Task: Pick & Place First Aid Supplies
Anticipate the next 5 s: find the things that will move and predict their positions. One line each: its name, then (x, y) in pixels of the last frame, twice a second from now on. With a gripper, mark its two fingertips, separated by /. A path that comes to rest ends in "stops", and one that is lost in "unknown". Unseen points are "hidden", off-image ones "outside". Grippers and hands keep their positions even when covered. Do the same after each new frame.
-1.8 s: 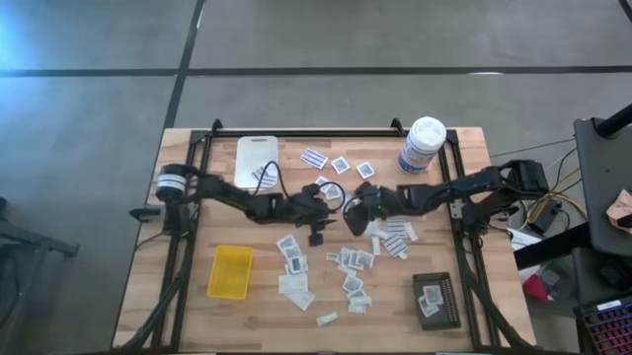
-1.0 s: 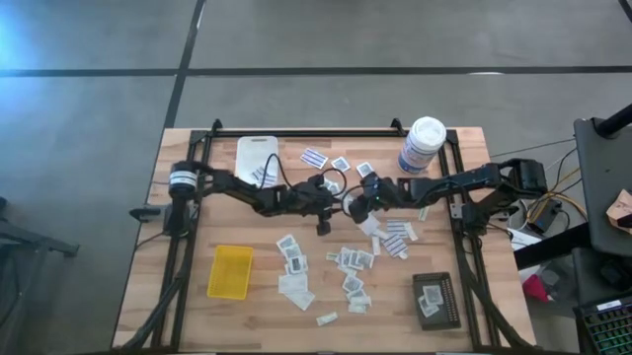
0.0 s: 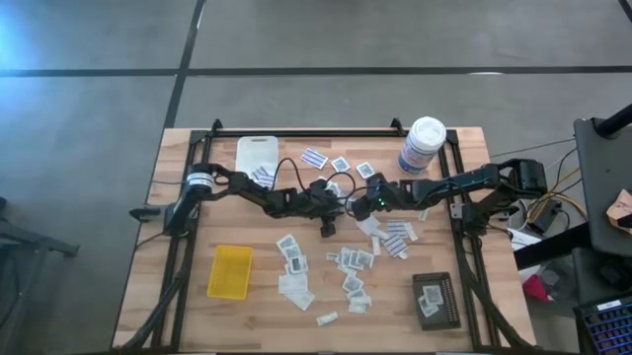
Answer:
white square gauze packet: (350, 205) (348, 205) (347, 205) (347, 205) (347, 205) (347, 206) (346, 211) (353, 223) (371, 246) (391, 275) (414, 295)
robot's left gripper: (341, 206)/(343, 212) (341, 206)/(342, 212) (340, 207)/(342, 212) (340, 207)/(341, 213) (339, 208)/(341, 214) (340, 208)/(341, 214) (335, 207)/(335, 214) (329, 204)/(330, 210) (317, 213)/(317, 220) stops
robot's right gripper: (358, 202)/(362, 200) (357, 205)/(362, 203) (355, 206)/(361, 204) (351, 208)/(356, 206) (348, 212)/(352, 211) (350, 213)/(350, 212) (349, 218)/(349, 218) (356, 227)/(356, 227) (376, 250)/(376, 250) (403, 286)/(403, 286) (433, 310)/(433, 310)

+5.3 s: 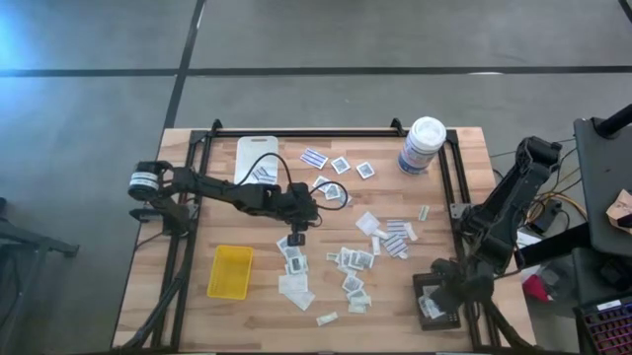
white square gauze packet: (287, 244) (287, 244) (287, 244) (287, 244) (287, 244) (287, 244) (287, 244) (287, 244) (289, 240) (292, 235) (294, 232)
robot's left gripper: (314, 215)/(314, 222) (314, 215)/(314, 222) (313, 210)/(313, 217) (310, 201)/(310, 208) (316, 196)/(317, 203) (310, 207)/(310, 213) (298, 228)/(298, 235) (282, 237)/(282, 244) (280, 235)/(281, 242) (286, 227)/(287, 234) (286, 226)/(288, 232)
robot's right gripper: (443, 310)/(443, 310) (436, 305)/(437, 305) (441, 306)/(445, 303) (409, 270)/(411, 267) (384, 243)/(386, 239) (373, 225)/(375, 221) (372, 225)/(374, 221) (354, 230)/(356, 227) (342, 232)/(344, 229) (327, 228)/(330, 225) (307, 234)/(312, 230)

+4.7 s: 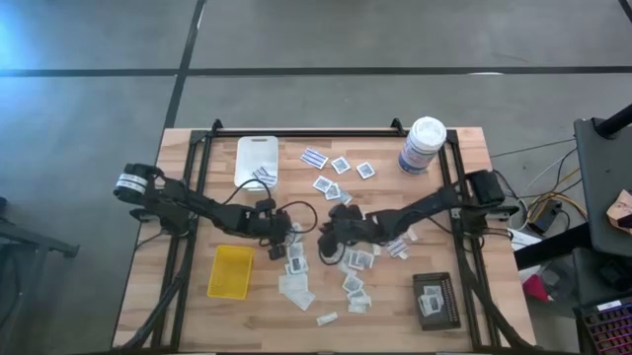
white square gauze packet: (293, 233) (294, 232) (295, 232) (299, 232) (316, 231) (341, 234) (373, 251) (406, 279) (420, 291) (423, 292) (425, 293)
robot's right gripper: (319, 229)/(323, 226) (302, 234)/(307, 229) (299, 234)/(304, 230) (301, 233)/(302, 232) (312, 236)/(312, 236) (341, 232)/(341, 232) (377, 254)/(377, 254) (412, 285)/(412, 285) (438, 296)/(438, 296) (439, 293)/(439, 293) (437, 295)/(441, 291)

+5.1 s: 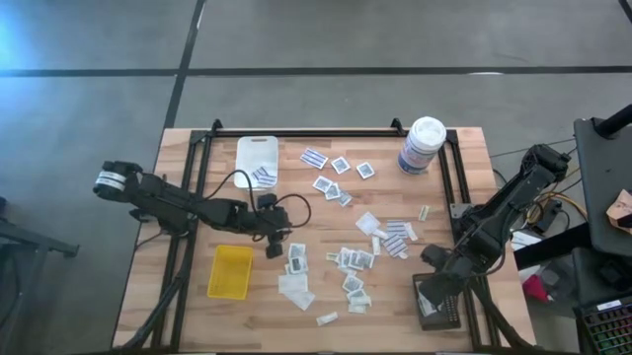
small green and white sachet: (334, 256) (334, 256) (334, 256) (334, 256) (334, 256) (334, 256) (332, 253) (326, 250) (319, 248) stops
robot's left gripper: (291, 224)/(292, 231) (298, 237)/(298, 244) (308, 238)/(307, 245) (321, 244)/(321, 251) (329, 253)/(328, 260) (331, 253)/(331, 260) (317, 249)/(318, 255) (304, 248)/(306, 253) stops
robot's right gripper: (434, 293)/(438, 289) (404, 272)/(406, 269) (382, 238)/(384, 235) (363, 245)/(364, 242) (344, 254)/(346, 252) (339, 260)/(341, 257) (339, 259)/(341, 257) (333, 253)/(335, 252) (327, 257)/(328, 256) (323, 252)/(327, 250) (320, 252)/(325, 249)

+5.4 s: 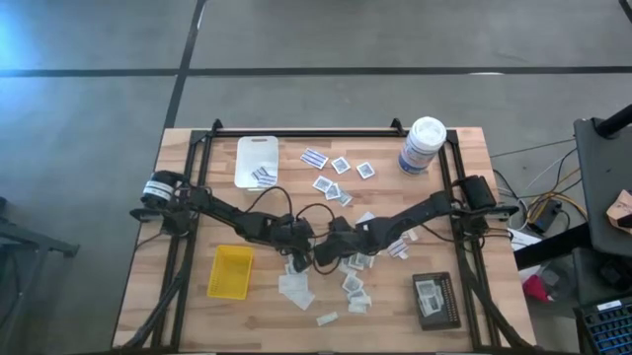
robot's right gripper: (323, 251)/(328, 249) (322, 255)/(327, 253) (325, 256)/(329, 254) (322, 255)/(323, 255) (326, 255)/(327, 255) (326, 251)/(327, 250) (322, 260)/(325, 256) (326, 263)/(325, 257) (322, 266)/(320, 259) (322, 261)/(320, 255) (323, 259)/(321, 254)

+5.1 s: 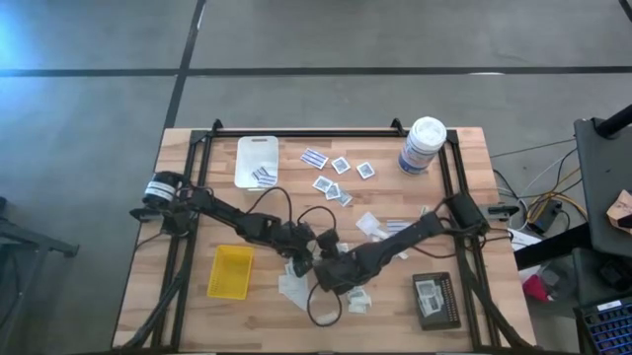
robot's left gripper: (304, 257)/(306, 261) (309, 259)/(311, 263) (310, 260)/(311, 264) (312, 259)/(313, 263) (312, 255)/(312, 260) (311, 256)/(310, 261) (312, 256)/(311, 262) (312, 257)/(311, 263) (315, 261)/(313, 266) stops
robot's right gripper: (322, 262)/(320, 257) (322, 262)/(321, 257) (323, 260)/(323, 258) (325, 260)/(325, 260) (324, 261)/(324, 261) (338, 257)/(338, 257) (346, 264)/(346, 264) (339, 270)/(339, 269) (333, 271)/(333, 271) (328, 269)/(328, 269) (328, 269)/(328, 269)

